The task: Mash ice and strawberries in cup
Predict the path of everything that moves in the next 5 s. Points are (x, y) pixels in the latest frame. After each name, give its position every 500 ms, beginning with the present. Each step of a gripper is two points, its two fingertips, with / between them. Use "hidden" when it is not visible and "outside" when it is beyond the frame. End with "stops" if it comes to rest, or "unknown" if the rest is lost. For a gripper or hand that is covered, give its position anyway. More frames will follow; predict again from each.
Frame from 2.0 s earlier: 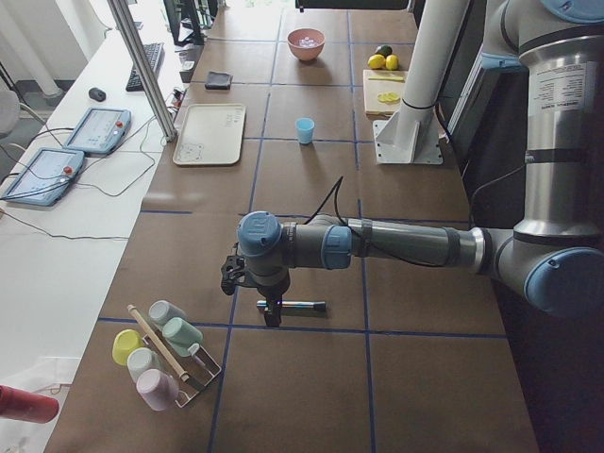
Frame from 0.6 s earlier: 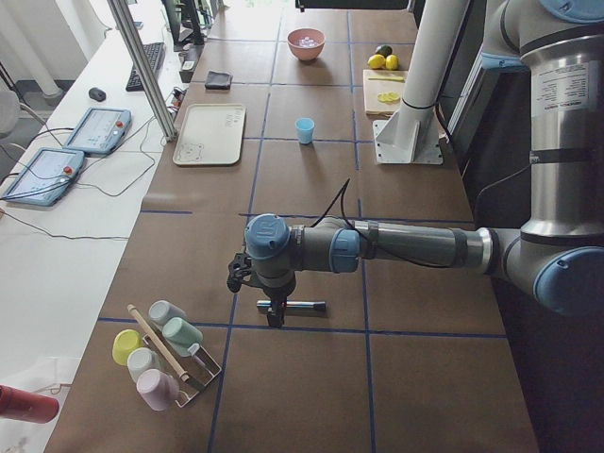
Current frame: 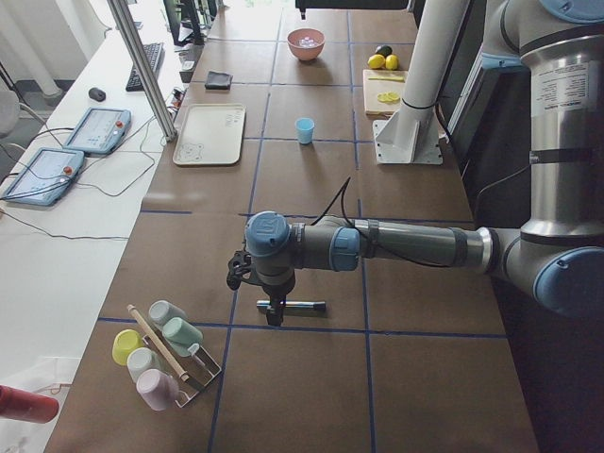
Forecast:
clear ice cube: (311, 43) (311, 43) (311, 43) (311, 43) (311, 43) (310, 47) (309, 60) (308, 74) (305, 94) (301, 114) hidden
robot's right gripper: (305, 22)/(306, 16) (310, 38)/(312, 30) (312, 46)/(315, 39) (313, 48)/(316, 41) (313, 49)/(315, 43) (312, 47)/(313, 45) (312, 48)/(313, 46) (309, 73)/(311, 72) (302, 104)/(305, 103) (301, 117)/(304, 116) (301, 118)/(306, 116)

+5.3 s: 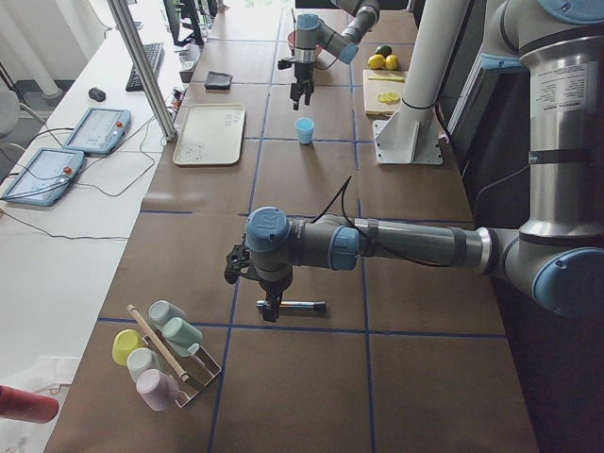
robot's left gripper: (276, 316)/(284, 283) (276, 316)/(284, 284) (276, 316)/(284, 284) (276, 315)/(284, 283) (275, 314)/(284, 282) (276, 311)/(285, 279) (280, 306)/(289, 274) (279, 302)/(289, 271) stops
robot's right gripper: (297, 112)/(307, 108) (290, 71)/(299, 67) (295, 44)/(299, 39) (302, 36)/(303, 29) (302, 36)/(306, 28) (299, 37)/(309, 30) (299, 38)/(310, 32) (296, 40)/(309, 36) stops

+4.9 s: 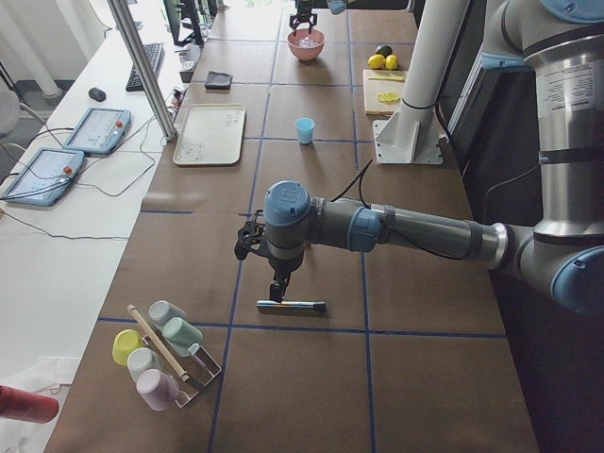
clear ice cube: (307, 41) (307, 41) (307, 41) (307, 39) (308, 34) (309, 30) (310, 52) (312, 75) (314, 98) hidden hidden
robot's right gripper: (297, 39)/(311, 37) (299, 41)/(312, 39) (302, 43)/(312, 41) (307, 42)/(310, 42) (310, 39)/(314, 38) (307, 33)/(311, 33) (304, 41)/(308, 41) (314, 71)/(317, 71) (312, 104)/(315, 103) (307, 116)/(310, 115) (303, 121)/(307, 120)

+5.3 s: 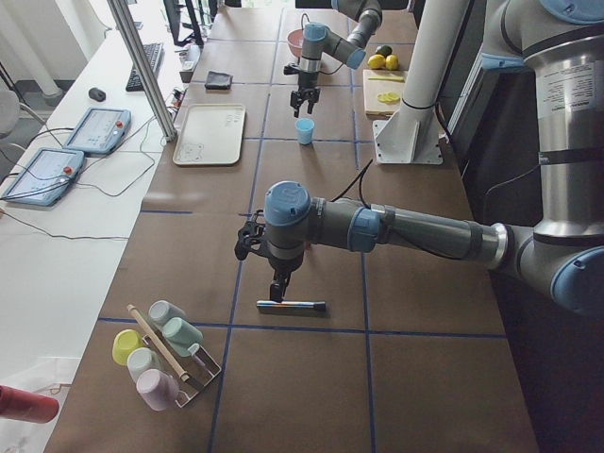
clear ice cube: hidden hidden hidden hidden (304, 43) (304, 43) (305, 43) (306, 43) (304, 42) (302, 42) (302, 61)
robot's right gripper: (298, 119)/(309, 116) (293, 88)/(304, 83) (297, 59)/(300, 52) (303, 41)/(300, 33) (308, 41)/(303, 33) (310, 46)/(305, 38) (310, 48)/(305, 41) (309, 48)/(306, 44) (306, 45)/(305, 43) (302, 47)/(301, 45) (302, 80)/(303, 79)

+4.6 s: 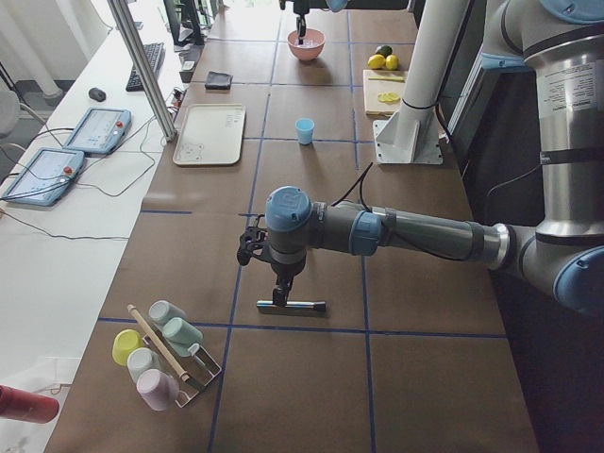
clear ice cube: (301, 42) (303, 66) (305, 91) (307, 116) hidden hidden hidden hidden hidden hidden hidden
robot's left gripper: (283, 302)/(293, 270) (283, 302)/(293, 270) (283, 301)/(292, 269) (283, 301)/(292, 269) (282, 299)/(293, 268) (283, 278)/(293, 250) (298, 250)/(302, 225) (305, 250)/(306, 228) stops
robot's right gripper: (301, 51)/(301, 50) (302, 89)/(303, 88) (306, 114)/(308, 112) (308, 120)/(309, 118) (306, 120)/(309, 115) (291, 94)/(298, 89) (285, 56)/(291, 52) (291, 41)/(294, 36) stops

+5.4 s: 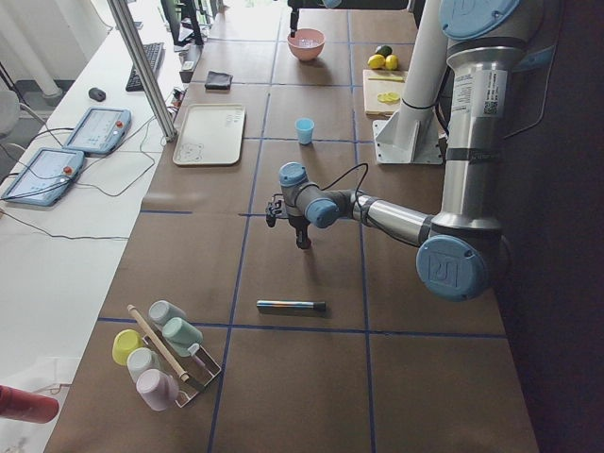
robot's left gripper: (305, 247)/(306, 238) (305, 229)/(305, 222) (303, 173)/(303, 166) (296, 123)/(294, 116) (296, 119)/(294, 112) (301, 127)/(300, 120) (304, 128)/(300, 114) (298, 132)/(294, 111) (281, 194)/(285, 171) (267, 278)/(275, 252) (272, 311)/(276, 284)
robot's right gripper: (294, 40)/(296, 34) (294, 39)/(296, 34) (294, 37)/(297, 32) (297, 35)/(298, 29) (297, 33)/(298, 27) (297, 32)/(298, 26) stops

